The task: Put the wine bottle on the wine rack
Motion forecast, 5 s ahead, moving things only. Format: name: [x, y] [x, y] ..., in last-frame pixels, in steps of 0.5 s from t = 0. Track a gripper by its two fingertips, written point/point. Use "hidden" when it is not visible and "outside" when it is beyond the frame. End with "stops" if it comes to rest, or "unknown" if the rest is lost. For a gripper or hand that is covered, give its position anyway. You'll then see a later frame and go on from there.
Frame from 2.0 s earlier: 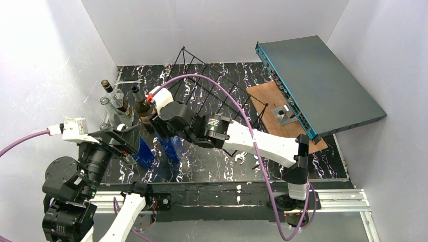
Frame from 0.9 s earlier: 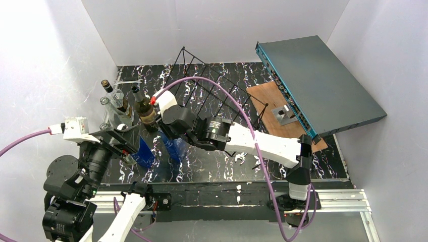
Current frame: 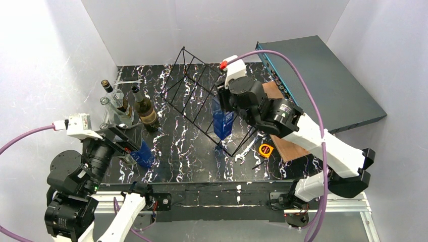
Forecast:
blue square bottle: [223, 115] [228, 121] [230, 123] [235, 123] [241, 122] [239, 122] [241, 122] stops
robot's left gripper: [117, 119]/[140, 118] [117, 118]/[141, 118] [118, 119]/[141, 118] [118, 119]/[142, 118] [118, 119]/[142, 118] [120, 119]/[143, 118] [121, 119]/[144, 118] [121, 119]/[144, 118] [121, 118]/[144, 118] [116, 120]/[140, 119] [98, 126]/[123, 126]
robot's right gripper: [218, 94]/[228, 90] [227, 95]/[236, 93] [232, 95]/[241, 93] [236, 100]/[245, 98] [245, 96]/[253, 95] [246, 94]/[253, 94] [247, 92]/[255, 92] [249, 92]/[263, 91] [245, 93]/[262, 90] [216, 98]/[233, 93] [157, 122]/[175, 111]

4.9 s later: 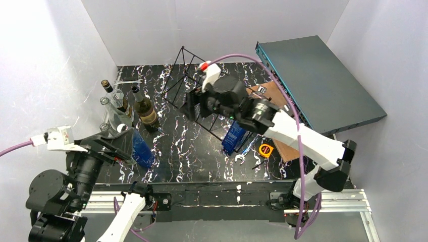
blue square bottle: [136, 146] [136, 146] [136, 146] [136, 146] [137, 146] [152, 144] [185, 121] [209, 109] [222, 111] [225, 110] [227, 109]
robot's left gripper: [106, 123]/[130, 123] [82, 137]/[107, 137] [79, 141]/[103, 141] [79, 141]/[104, 140] [80, 140]/[104, 140] [85, 138]/[109, 138] [91, 136]/[114, 135] [96, 133]/[119, 133] [97, 133]/[120, 132] [99, 131]/[122, 130] [101, 129]/[124, 128]
robot's right gripper: [179, 108]/[196, 100] [133, 131]/[151, 118] [116, 133]/[133, 119] [118, 134]/[131, 122] [122, 129]/[129, 123] [141, 124]/[148, 118] [187, 90]/[195, 86] [213, 78]/[221, 76] [227, 82]/[234, 81] [229, 80]/[236, 80] [235, 81]/[242, 81]

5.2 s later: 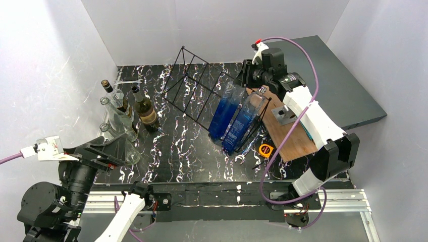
dark green wine bottle: [146, 111] [146, 111] [146, 111] [146, 111] [146, 111] [146, 111] [146, 111] [146, 112] [149, 115] [165, 112] [184, 103]
robot's left gripper: [101, 129]/[124, 128] [102, 128]/[125, 127] [103, 128]/[126, 127] [104, 128]/[127, 127] [97, 133]/[120, 133] [94, 141]/[117, 141] [94, 143]/[117, 144] [92, 146]/[115, 147] [94, 146]/[116, 147] [102, 144]/[124, 145] [104, 143]/[126, 144]
robot's right gripper: [235, 81]/[242, 81] [237, 77]/[250, 77] [239, 75]/[256, 75] [221, 75]/[240, 72] [163, 90]/[181, 82] [134, 102]/[152, 91] [130, 100]/[147, 90] [133, 97]/[141, 92] [140, 96]/[146, 93] [163, 86]/[169, 83] [187, 75]/[194, 74]

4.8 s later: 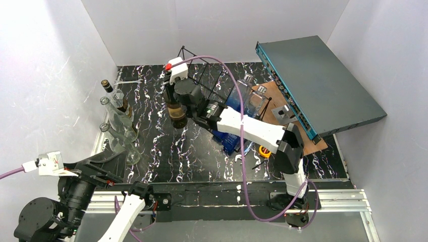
dark green wine bottle: [175, 106] [194, 100] [200, 101] [205, 103] [210, 104] stops
robot's left gripper: [103, 144]/[125, 144] [104, 143]/[126, 144] [106, 143]/[128, 144] [107, 143]/[128, 144] [107, 143]/[128, 143] [108, 142]/[129, 143] [108, 142]/[129, 143] [108, 142]/[130, 143] [109, 142]/[130, 142] [106, 143]/[128, 143] [93, 146]/[116, 147]
robot's right gripper: [167, 82]/[174, 80] [191, 74]/[199, 73] [205, 74]/[212, 74] [215, 75]/[221, 75] [214, 79]/[220, 81] [216, 79]/[222, 81] [221, 79]/[227, 81] [215, 76]/[228, 83] [209, 81]/[226, 87] [203, 78]/[222, 82] [180, 87]/[199, 85]

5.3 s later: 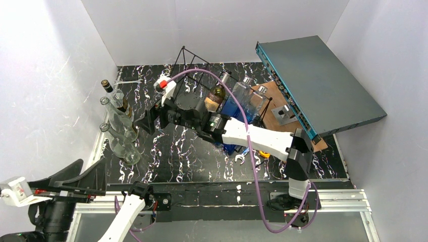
clear glass bottle: [121, 146] [121, 146] [121, 146] [121, 145] [123, 144] [139, 137] [159, 123] [174, 110] [184, 104] [192, 99] [195, 98]
robot's left gripper: [78, 151]/[101, 152] [61, 163]/[85, 162] [65, 164]/[89, 164] [67, 163]/[91, 162] [73, 159]/[97, 158] [74, 159]/[98, 157] [74, 158]/[99, 157] [75, 158]/[99, 157] [76, 158]/[100, 157] [78, 157]/[102, 156] [81, 155]/[105, 154]
robot's right gripper: [136, 121]/[150, 107] [112, 146]/[127, 130] [104, 141]/[121, 126] [108, 134]/[115, 128] [112, 132]/[121, 126] [131, 120]/[140, 115] [155, 101]/[164, 97] [170, 85]/[179, 82] [182, 79]/[191, 78] [191, 75]/[200, 75] [197, 73]/[205, 75]

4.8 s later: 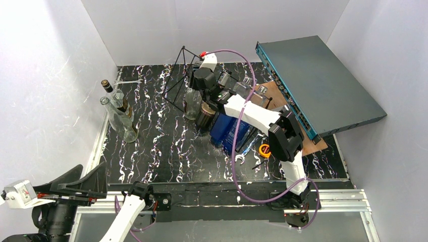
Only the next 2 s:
robot's left gripper: [78, 157]/[102, 156] [82, 155]/[106, 153] [83, 154]/[107, 153] [82, 154]/[107, 152] [99, 149]/[122, 148]
robot's right gripper: [192, 75]/[201, 76] [199, 72]/[207, 75] [201, 72]/[209, 75] [199, 73]/[212, 78] [195, 74]/[212, 78]

